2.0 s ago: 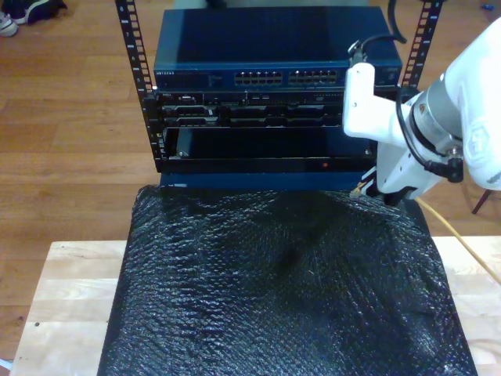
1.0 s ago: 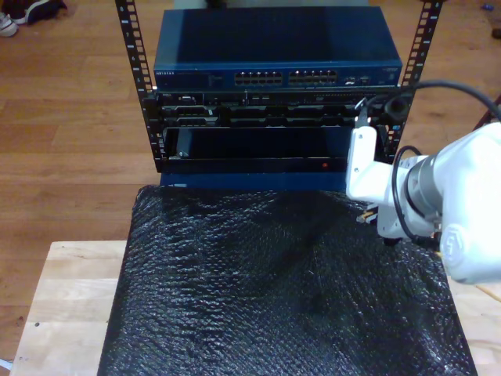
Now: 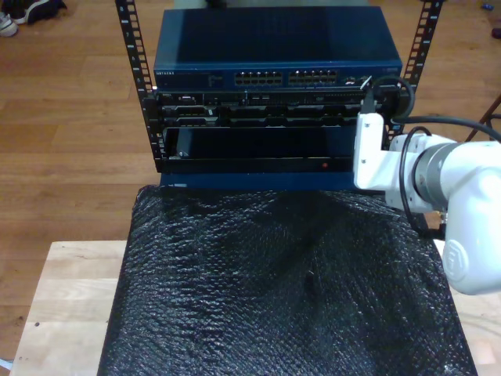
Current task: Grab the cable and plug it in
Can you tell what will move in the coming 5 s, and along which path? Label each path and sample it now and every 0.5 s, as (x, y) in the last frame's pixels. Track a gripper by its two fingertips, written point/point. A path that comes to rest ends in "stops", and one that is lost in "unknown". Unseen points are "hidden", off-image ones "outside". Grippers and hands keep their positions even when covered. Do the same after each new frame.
yellow ethernet cable: (442, 235) (444, 227) (446, 218) (448, 213) (448, 221) (445, 224) (440, 218) (434, 213) (431, 210) (432, 210) (427, 211)
robot's right gripper: (390, 175)/(390, 169) (373, 162)/(373, 156) (367, 143)/(366, 137) (355, 124)/(354, 118) (346, 108)/(345, 102) (354, 101)/(354, 95) (347, 87)/(348, 82) (344, 89)/(346, 84) (351, 82)/(352, 77) (358, 90)/(359, 85) (356, 90)/(357, 86)

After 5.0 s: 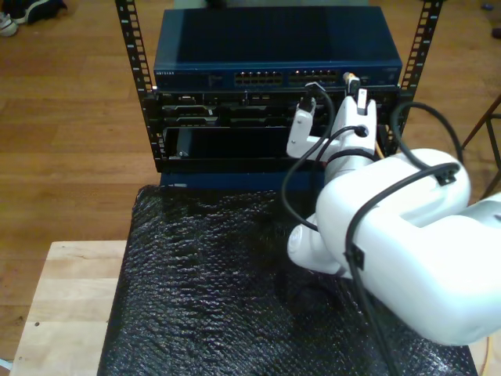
yellow ethernet cable: (427, 211) (420, 213) stops
robot's right gripper: (356, 90)/(357, 86) (344, 94)/(345, 90) (338, 95)/(339, 91) (339, 92)/(340, 87) (339, 89)/(340, 85) (338, 89)/(339, 85) (340, 90)/(341, 86) (339, 83)/(340, 79) (338, 86)/(339, 82) (340, 83)/(341, 79) (338, 79)/(342, 67)

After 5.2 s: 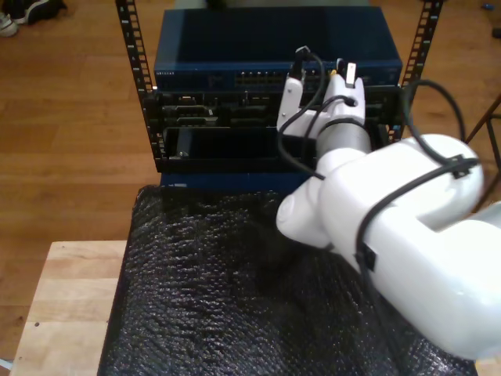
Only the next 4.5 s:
robot's right gripper: (339, 87)/(344, 70) (343, 113)/(349, 91) (369, 125)/(375, 91) (439, 172)/(429, 124) outside outside outside outside outside outside

